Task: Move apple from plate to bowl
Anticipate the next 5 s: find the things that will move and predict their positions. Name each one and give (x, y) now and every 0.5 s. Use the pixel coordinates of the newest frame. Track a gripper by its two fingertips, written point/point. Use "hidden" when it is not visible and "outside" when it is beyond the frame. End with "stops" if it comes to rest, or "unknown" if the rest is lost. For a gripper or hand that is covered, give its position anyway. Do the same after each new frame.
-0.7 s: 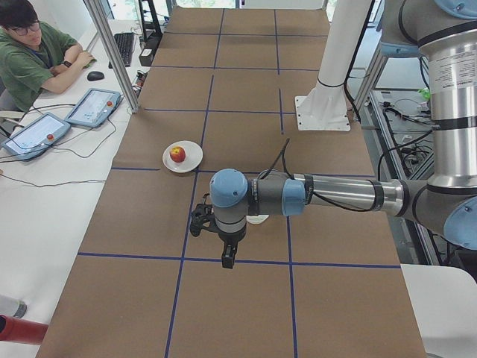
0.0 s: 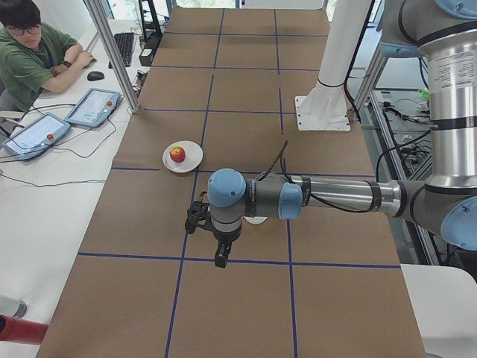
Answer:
red and yellow apple: (177, 154) (177, 154) (177, 154) (177, 154) (177, 154) (177, 154) (177, 154) (177, 151) (177, 141) (190, 145) (217, 165)
black robot gripper: (220, 266)/(222, 257) (198, 221)/(200, 212) (177, 177)/(179, 168) (168, 156)/(170, 147) (171, 156)/(173, 148) (174, 157)/(175, 149) (177, 161)/(178, 152) (179, 159)/(180, 151) (179, 149)/(180, 141) (191, 154)/(193, 145) (219, 176)/(221, 166)

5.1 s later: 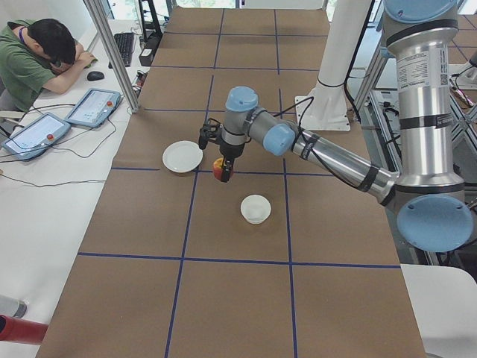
red and yellow apple: (223, 169) (234, 184) (246, 199) (252, 206) (254, 206) (256, 207) stops
black robot gripper: (225, 181)/(227, 171) (237, 195)/(238, 185) (249, 210)/(250, 200) (256, 217)/(256, 207) (257, 218)/(258, 207) (258, 218)/(259, 207) (258, 218)/(259, 206) (251, 224)/(252, 213) (245, 232)/(246, 220) (234, 241)/(235, 231) (219, 254)/(221, 243)

